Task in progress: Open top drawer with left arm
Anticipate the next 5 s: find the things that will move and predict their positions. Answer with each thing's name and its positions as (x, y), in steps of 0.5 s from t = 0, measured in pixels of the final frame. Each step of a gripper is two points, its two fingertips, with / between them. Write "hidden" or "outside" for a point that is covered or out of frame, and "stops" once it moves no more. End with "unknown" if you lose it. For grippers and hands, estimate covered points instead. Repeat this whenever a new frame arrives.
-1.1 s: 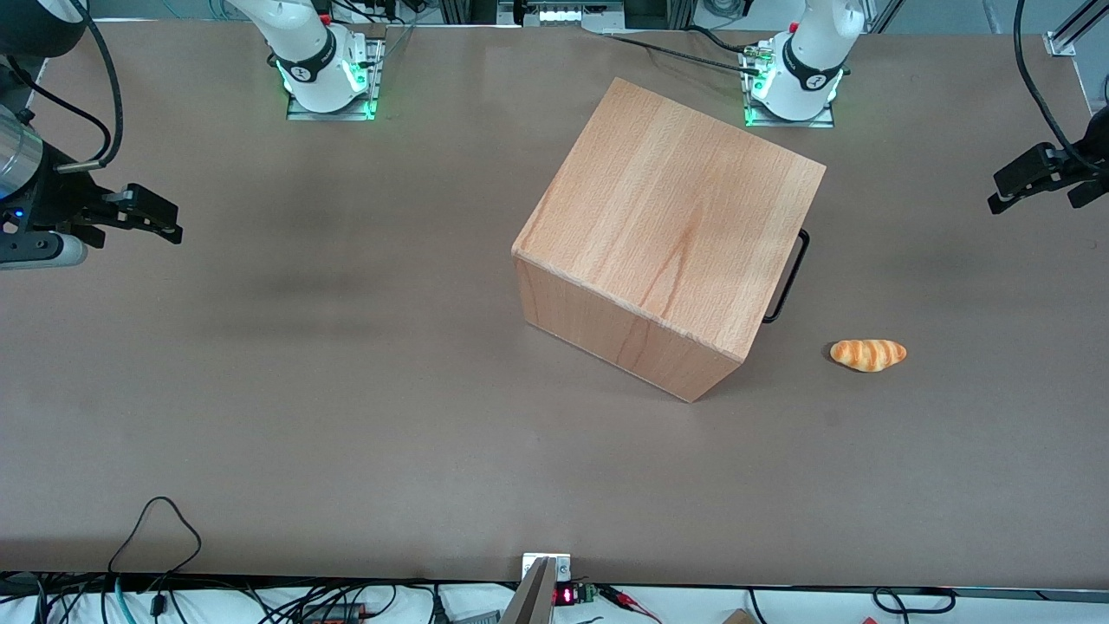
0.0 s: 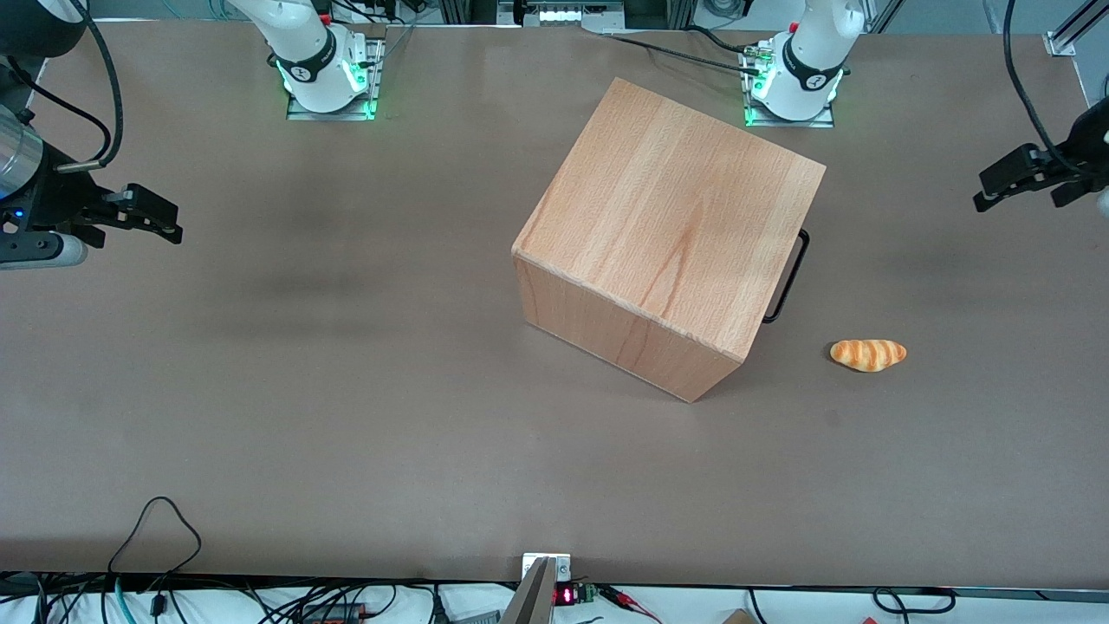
wooden top drawer with black handle: (691, 246) (691, 246) (691, 246) (691, 246) (691, 246) (691, 246) (691, 246) (691, 246) (707, 253) (757, 275) (799, 294)
right gripper: (976, 206)/(981, 177) (926, 217)/(931, 191) (885, 239)/(888, 213) (850, 259)/(856, 233) (819, 271)/(825, 247) (798, 275)/(804, 253) (791, 279)/(797, 258) (784, 283)/(791, 262) (795, 293)/(802, 273) (844, 316)/(851, 296) (887, 333)/(894, 312)

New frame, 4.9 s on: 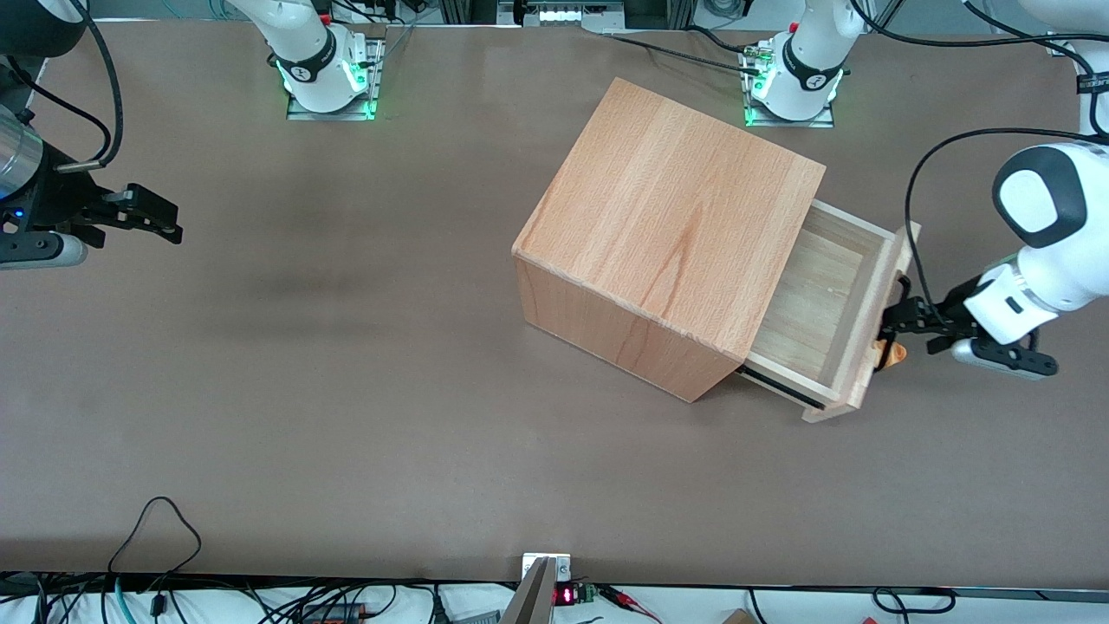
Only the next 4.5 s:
wooden top drawer with black handle: (792, 291) (815, 301) (837, 312) (860, 322) stops
right gripper: (879, 333)/(885, 312) (908, 334)/(914, 313) (937, 335)/(944, 313) (966, 336)/(973, 314) (994, 294)/(1004, 270) (1010, 256)/(1022, 232) (1006, 231)/(1016, 206) (1001, 206)/(1010, 180) stops

